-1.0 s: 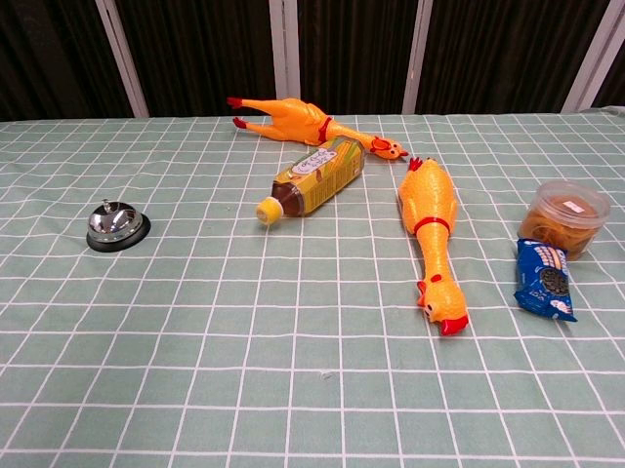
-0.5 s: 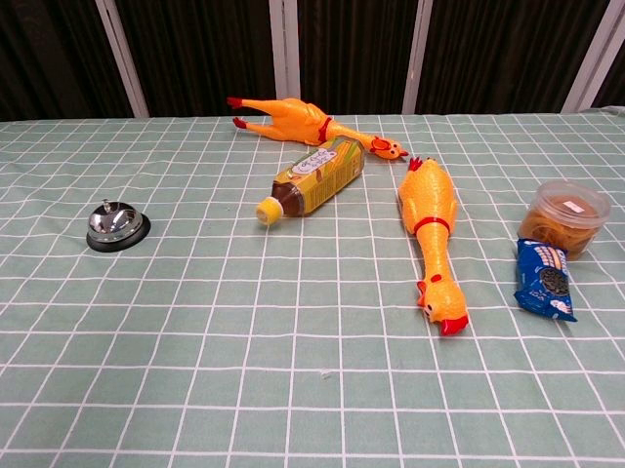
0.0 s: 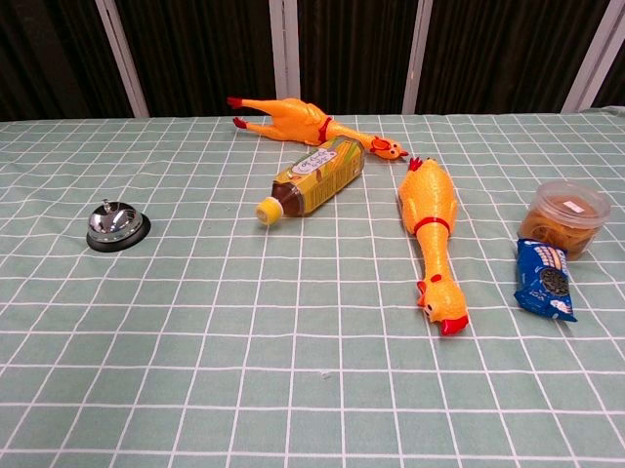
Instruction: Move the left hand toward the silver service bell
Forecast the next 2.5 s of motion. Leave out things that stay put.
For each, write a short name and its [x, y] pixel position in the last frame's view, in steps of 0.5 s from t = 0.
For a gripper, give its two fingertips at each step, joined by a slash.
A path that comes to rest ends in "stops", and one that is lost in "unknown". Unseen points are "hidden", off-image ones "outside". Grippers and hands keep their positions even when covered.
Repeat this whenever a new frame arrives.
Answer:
left gripper: outside [40, 151]/[0, 219] [111, 183]/[59, 242] [120, 191]/[71, 253] [99, 143]/[62, 205] [12, 134]/[0, 200]

